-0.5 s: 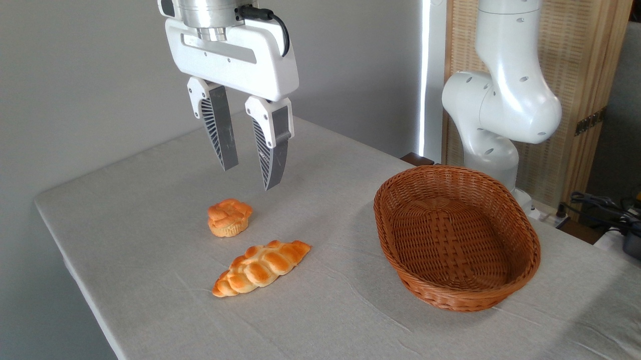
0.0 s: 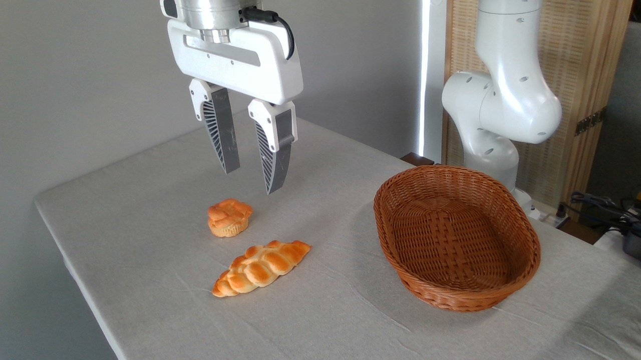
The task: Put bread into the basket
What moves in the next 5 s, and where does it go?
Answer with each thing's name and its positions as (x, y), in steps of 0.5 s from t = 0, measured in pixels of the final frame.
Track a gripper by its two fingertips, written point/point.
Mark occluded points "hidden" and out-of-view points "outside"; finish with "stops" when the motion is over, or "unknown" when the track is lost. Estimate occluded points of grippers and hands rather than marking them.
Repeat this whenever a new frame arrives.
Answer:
small orange muffin bread: (229, 218) (229, 218) (229, 218) (229, 218) (229, 218) (229, 218) (227, 217) (280, 190) (391, 198) (417, 199) (416, 200)
robot gripper: (232, 171)/(274, 191) (236, 179)/(270, 200) (240, 187)/(266, 209) (230, 191)/(252, 216) (217, 196)/(238, 222) (220, 204)/(239, 226) (222, 208)/(233, 220) (277, 180)/(284, 189) (390, 190)/(395, 198) (416, 194)/(420, 203) (415, 197)/(416, 207)

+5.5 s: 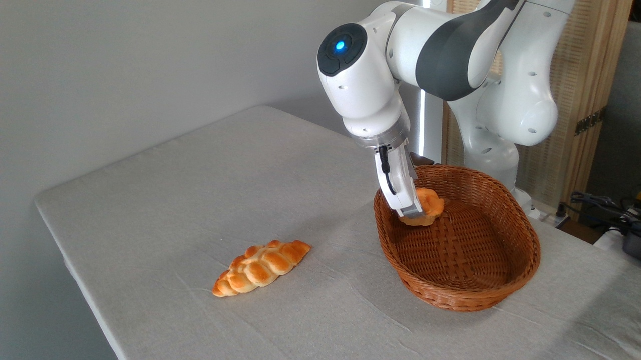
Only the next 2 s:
robot gripper: (414, 196)/(414, 216) (369, 170)/(374, 192) (271, 132)/(292, 162) (233, 143)/(261, 164) (235, 147)/(267, 168)

